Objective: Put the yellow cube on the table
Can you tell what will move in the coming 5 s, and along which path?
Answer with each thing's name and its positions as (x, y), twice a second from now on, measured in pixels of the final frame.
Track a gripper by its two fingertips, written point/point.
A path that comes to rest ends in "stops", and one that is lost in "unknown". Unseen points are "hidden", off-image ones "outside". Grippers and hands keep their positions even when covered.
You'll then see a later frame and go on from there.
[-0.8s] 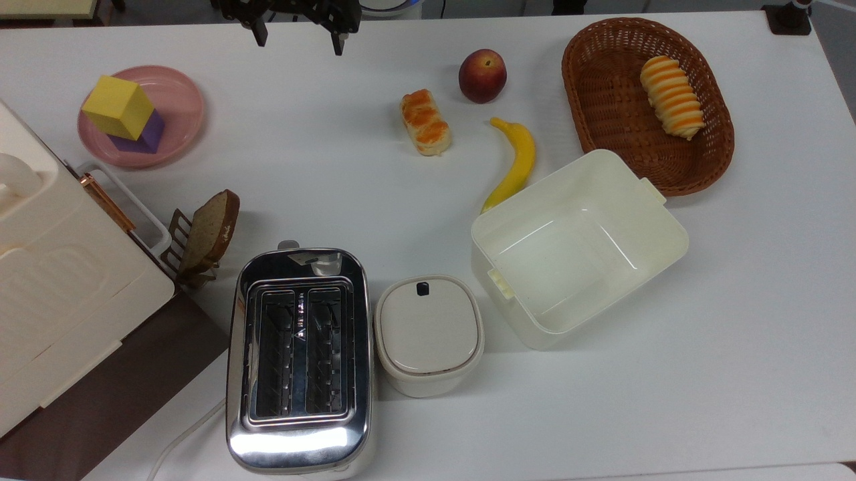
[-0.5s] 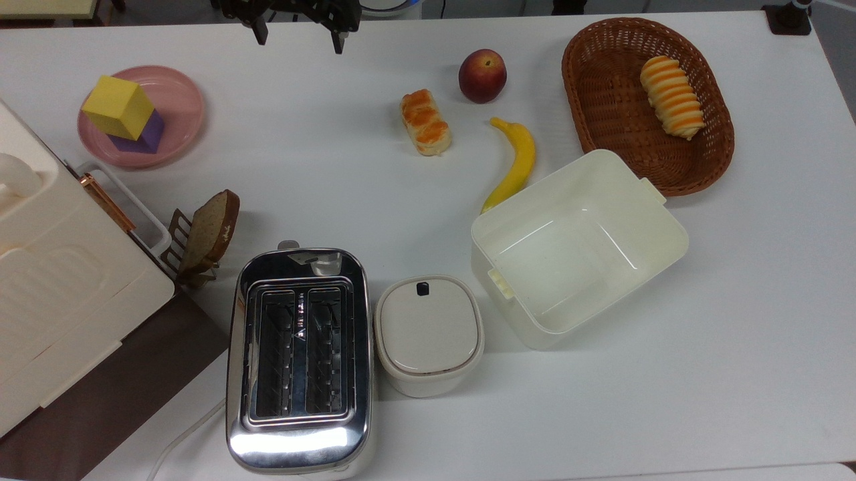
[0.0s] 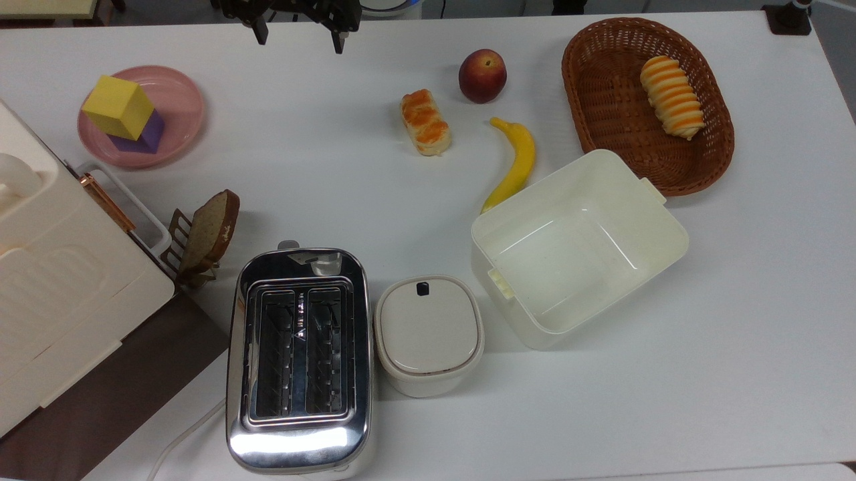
yellow cube: (118, 107) (118, 107) (118, 107) (118, 107) (118, 107) (118, 107) (116, 110) (132, 115) (267, 141) (328, 166) (328, 166)
gripper: (267, 39)/(338, 47) (274, 36)/(345, 44) (310, 51)/(378, 54) (353, 70)/(414, 68) (209, 56)/(273, 74) (97, 65)/(157, 89) (79, 83)/(136, 108) (112, 102)/(149, 115) (257, 124)/(306, 139) (350, 137)/(408, 157) (347, 132)/(409, 149)

